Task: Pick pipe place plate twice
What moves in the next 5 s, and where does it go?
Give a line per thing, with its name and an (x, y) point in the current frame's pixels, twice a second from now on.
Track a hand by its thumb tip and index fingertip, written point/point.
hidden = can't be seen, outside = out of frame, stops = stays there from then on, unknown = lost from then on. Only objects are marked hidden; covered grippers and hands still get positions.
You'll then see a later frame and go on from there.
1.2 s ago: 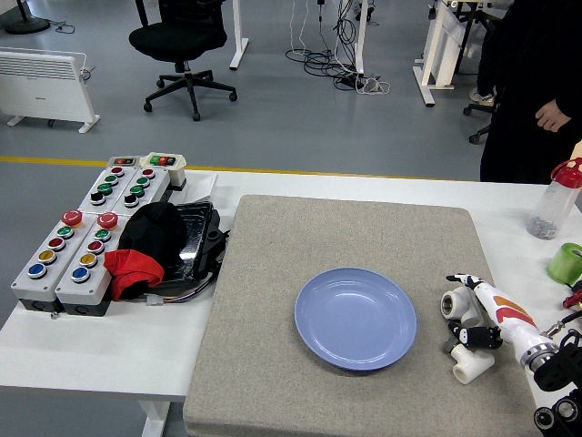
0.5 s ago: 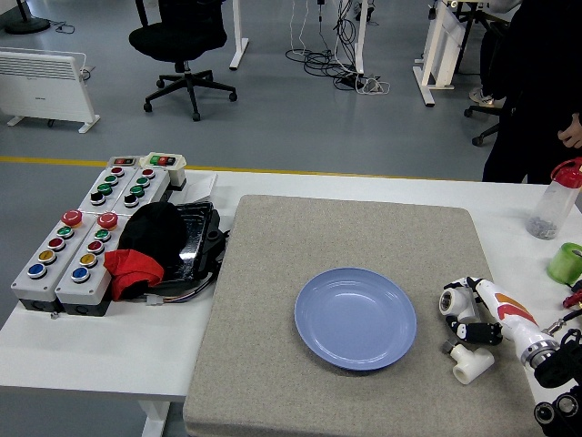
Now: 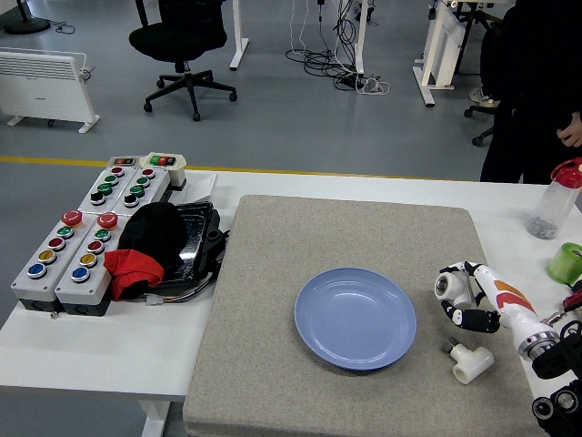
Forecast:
white pipe tee with threaded socket: (455, 288) (388, 271) (333, 305) (334, 316) stops
white pipe tee with protruding metal thread: (469, 361) (469, 361) (469, 361) hidden (469, 361) (469, 361) (469, 361) (468, 359) (468, 357) (466, 353) (464, 341)
right robot hand: (442, 302)/(439, 271) (377, 288)/(369, 253) (324, 321)/(311, 289) (325, 332)/(310, 290) (329, 327)/(327, 263) (359, 306)/(363, 239) (421, 347)/(420, 278) (450, 377)/(452, 310) (462, 382)/(467, 321) (460, 377)/(461, 334) (458, 364)/(459, 325)
human hand: (557, 133)/(562, 142) (553, 128)/(556, 138) (549, 137)/(556, 146) (544, 139)/(549, 147) stops

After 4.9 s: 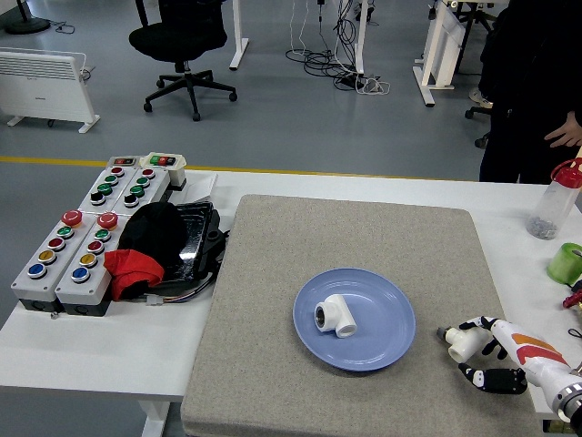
white pipe tee with protruding metal thread: (465, 343) (455, 325) (422, 306) (382, 304) (378, 311) (379, 316) stops
right robot hand: (458, 365)/(459, 327) (452, 349)/(452, 309) (419, 330)/(418, 290) (381, 327)/(377, 289) (376, 335)/(370, 282) (379, 321)/(384, 255) (437, 297)/(447, 239) (530, 279)/(535, 237) (567, 282)/(561, 248) (571, 288)/(558, 256) (566, 294)/(549, 262)
human hand: (544, 138)/(549, 147) (544, 137)/(549, 145) (545, 138)/(551, 145) (546, 138)/(552, 146) (545, 138)/(551, 146) (546, 139)/(552, 147) (550, 139)/(556, 146) (556, 139)/(562, 144) outside outside outside

